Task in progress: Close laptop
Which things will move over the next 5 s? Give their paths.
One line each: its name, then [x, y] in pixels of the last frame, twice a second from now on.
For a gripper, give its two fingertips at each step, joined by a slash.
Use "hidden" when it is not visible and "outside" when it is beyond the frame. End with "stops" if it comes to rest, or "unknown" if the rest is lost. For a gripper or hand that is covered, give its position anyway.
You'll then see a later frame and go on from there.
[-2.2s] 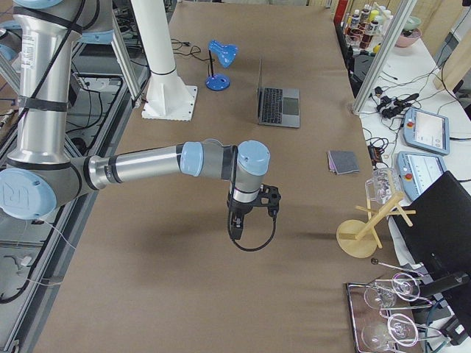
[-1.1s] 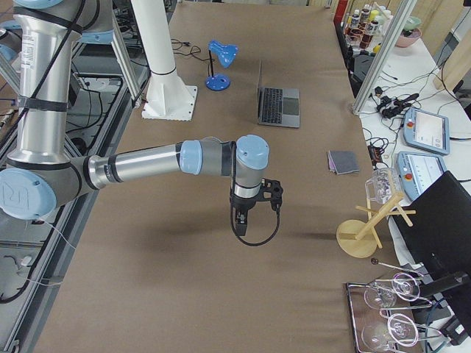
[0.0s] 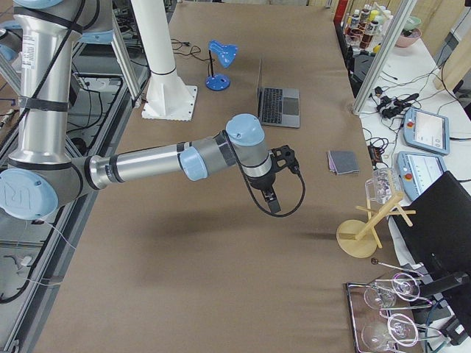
robot's left gripper: outside outside [280, 12]/[273, 15] [268, 36]/[261, 36] [255, 53]/[254, 53] [248, 63]/[248, 63] [247, 65]/[247, 65] [248, 64]/[248, 64] [254, 61]/[254, 61] [262, 59]/[262, 59] [267, 60]/[267, 60]
robot's right gripper: [266, 189]/[276, 211] [264, 174]/[273, 195] [259, 149]/[265, 170] [247, 128]/[249, 145] [232, 116]/[232, 119] [230, 106]/[230, 106] [237, 96]/[237, 96] [242, 97]/[242, 97] [246, 98]/[246, 98] [250, 94]/[250, 94] [258, 94]/[258, 94]

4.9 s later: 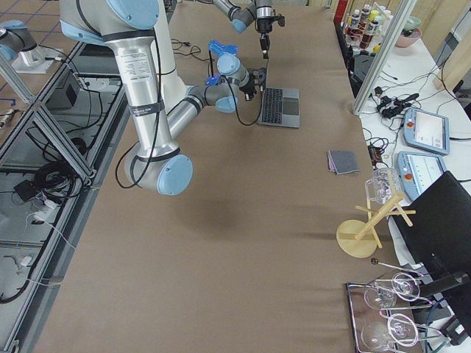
robot's left gripper: [266, 60]/[266, 60] [270, 62]/[270, 62] [276, 66]/[276, 66] [283, 71]/[283, 71] [289, 76]/[289, 76] [288, 85]/[288, 85] [288, 82]/[288, 82] [284, 69]/[284, 69] [282, 45]/[281, 48] [283, 12]/[278, 20] outside
robot's right gripper: [255, 93]/[255, 93] [270, 97]/[270, 97] [279, 101]/[279, 101] [284, 107]/[284, 107] [285, 114]/[285, 114] [284, 121]/[284, 121] [285, 115]/[285, 115] [288, 117]/[287, 118] [284, 131]/[283, 145] [274, 179]/[275, 198] [249, 214]/[252, 238]

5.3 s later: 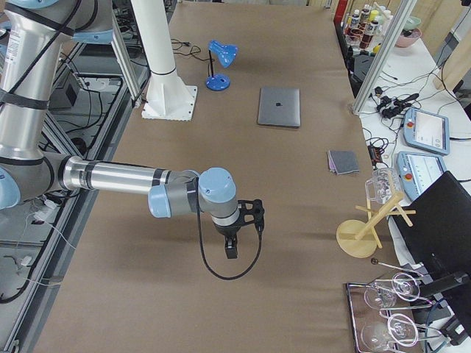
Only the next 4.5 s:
robot's left gripper: outside/[262, 0] outside/[252, 3] outside/[250, 3] stops
robot's right gripper: [233, 229]/[234, 254] [222, 238]/[221, 264] [221, 225]/[219, 250] [221, 219]/[219, 244] [220, 220]/[217, 245] stops

